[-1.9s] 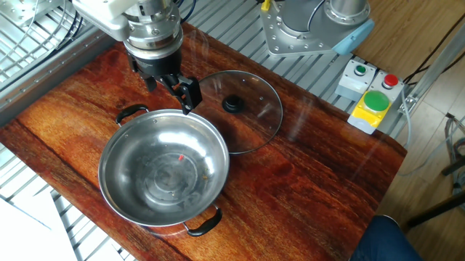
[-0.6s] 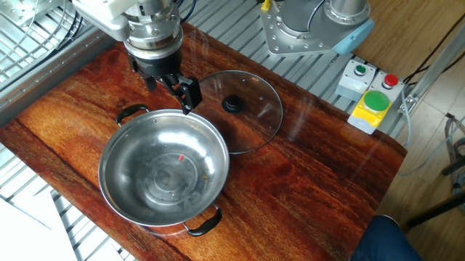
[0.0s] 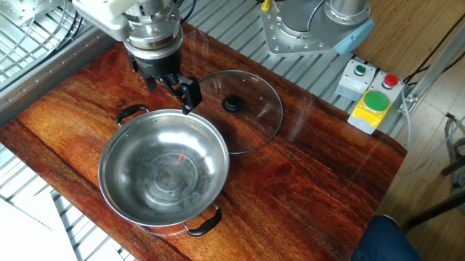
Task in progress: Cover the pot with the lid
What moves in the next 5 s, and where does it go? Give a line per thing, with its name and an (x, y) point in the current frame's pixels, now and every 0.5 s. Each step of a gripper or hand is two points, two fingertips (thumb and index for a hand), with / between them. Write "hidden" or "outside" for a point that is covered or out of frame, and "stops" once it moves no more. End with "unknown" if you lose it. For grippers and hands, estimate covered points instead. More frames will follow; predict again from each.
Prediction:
human hand on the right: outside outside outside outside outside outside outside (300, 161)/(294, 144) (296, 165)/(290, 150) (293, 164)/(287, 150) (280, 160)/(273, 144)
gripper: (187, 108)/(155, 87) (187, 108)/(155, 87) (184, 93)/(183, 92) (194, 83)/(194, 83) (196, 83)/(195, 82) (211, 83)/(211, 83) (220, 81)/(219, 80) (221, 79)/(220, 78) (218, 75)/(218, 75) (228, 78)/(225, 77) (242, 85)/(225, 78)

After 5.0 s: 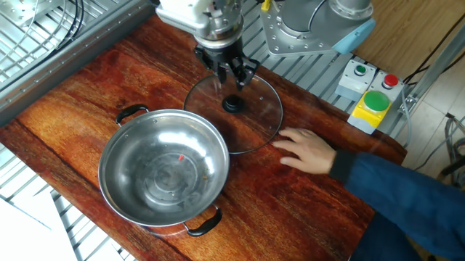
glass lid with black knob: (232, 112) (200, 96) (175, 86) (163, 82) stops
human hand on the right: (280, 160)/(273, 144) (247, 138)/(239, 124) (225, 128)/(213, 114) (227, 132)/(218, 118) (258, 145)/(257, 136) (288, 160)/(286, 153) (319, 175)/(315, 170) (337, 183)/(333, 180) stops
gripper: (242, 85)/(225, 78) (238, 84)/(221, 78) (224, 78)/(206, 73) (203, 71)/(185, 69) (189, 70)/(188, 70) (187, 69)/(187, 69) (185, 70)/(160, 65) (166, 62)/(141, 58) (169, 62)/(145, 59) (171, 67)/(148, 64) (170, 73)/(150, 70)

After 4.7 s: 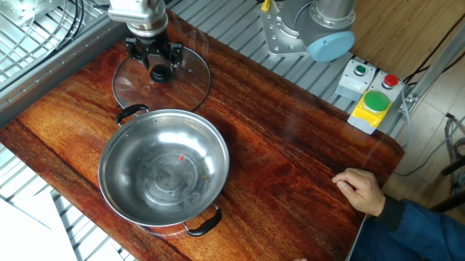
glass lid with black knob: (162, 82) (162, 81) (161, 77) (159, 62) (158, 42) (166, 53) (174, 64) (179, 70) (182, 73) (186, 75) (198, 81)
steel pot with black handles: (164, 169) (164, 169) (164, 169) (164, 169) (164, 169) (200, 148) (236, 127) (251, 118) stops
human hand on the left: outside outside outside outside (266, 250)/(247, 241) (270, 214)/(264, 208) (274, 179)/(281, 176) outside outside outside outside
gripper: (172, 71)/(149, 68) (166, 74)/(153, 72) (160, 69)/(160, 69) (158, 52)/(157, 52) (157, 34)/(156, 34) (164, 37)/(164, 37) (173, 54)/(172, 54) (183, 61)/(183, 61) (177, 58)/(176, 58) (184, 62)/(183, 62) (193, 65)/(192, 65)

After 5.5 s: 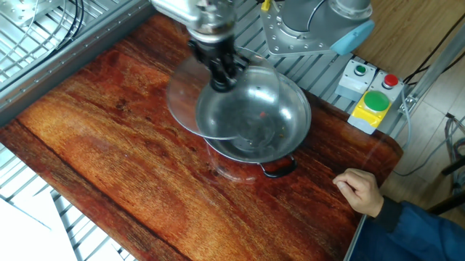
glass lid with black knob: (224, 93) (242, 102) (251, 108) (254, 112) (254, 113) stops
gripper: (221, 77)/(220, 77) (242, 86)/(241, 86) (253, 94)/(252, 94) (256, 98)/(256, 98) (255, 99)/(255, 99) (256, 101)/(255, 101) (255, 103)/(254, 102) (261, 111)/(245, 97) (257, 110)/(238, 95) (220, 85)/(219, 84) (191, 71)/(191, 71)

